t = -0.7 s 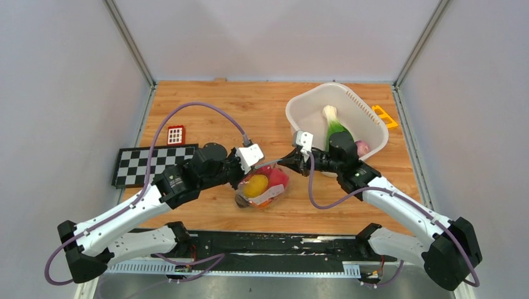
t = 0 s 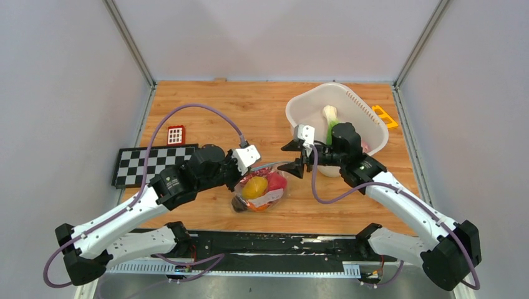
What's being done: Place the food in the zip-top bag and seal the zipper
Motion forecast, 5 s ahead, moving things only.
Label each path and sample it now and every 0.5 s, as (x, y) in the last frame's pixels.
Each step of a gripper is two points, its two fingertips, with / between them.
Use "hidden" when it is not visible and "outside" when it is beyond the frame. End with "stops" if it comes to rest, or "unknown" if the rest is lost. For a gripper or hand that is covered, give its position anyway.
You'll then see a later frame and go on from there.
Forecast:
clear zip-top bag of food: (260, 188) (264, 188) (269, 183) (269, 167) (263, 148) (258, 151) (254, 171) (256, 177) (259, 182) (261, 186) (261, 186)
white plastic basket: (336, 126) (336, 126) (336, 126) (336, 126) (336, 126) (336, 126) (336, 126) (336, 126) (336, 126) (338, 125) (353, 118)
green and white bok choy: (337, 131) (337, 131) (337, 131) (337, 131) (337, 131) (337, 131) (337, 131) (337, 131) (337, 131) (339, 130) (352, 122)
pink onion: (361, 149) (361, 149) (361, 149) hidden hidden hidden (361, 149) (361, 149) (361, 149) (363, 147) (376, 138)
robot's left gripper: (251, 171)/(251, 171) (256, 171)/(257, 171) (253, 167)/(254, 168) (236, 161)/(238, 162) (211, 144)/(235, 158) (187, 143)/(215, 149) (195, 144)/(222, 150) (204, 147)/(230, 154) (198, 149)/(225, 154) (204, 150)/(230, 156) (211, 152)/(236, 159)
robot's right gripper: (277, 167)/(280, 150) (272, 166)/(272, 161) (277, 158)/(277, 157) (280, 150)/(281, 149) (272, 129)/(273, 128) (266, 166)/(266, 166) (271, 191)/(270, 178) (255, 158)/(264, 148) (253, 180)/(260, 170) (267, 158)/(280, 147) (301, 143)/(316, 139)

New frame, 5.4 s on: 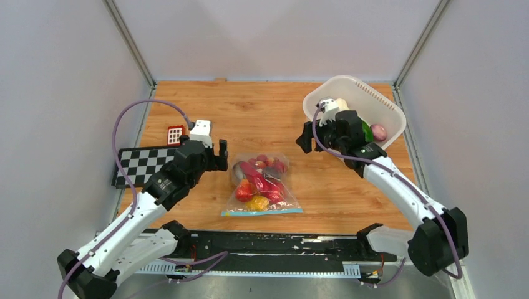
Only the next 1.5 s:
robot's left gripper: (202, 149)/(227, 152) (183, 141)/(207, 135) (175, 143)/(199, 135) (171, 143)/(196, 134)
robot's right gripper: (297, 140)/(313, 134) (326, 122)/(352, 121) (331, 123)/(357, 124) (333, 127)/(359, 127)

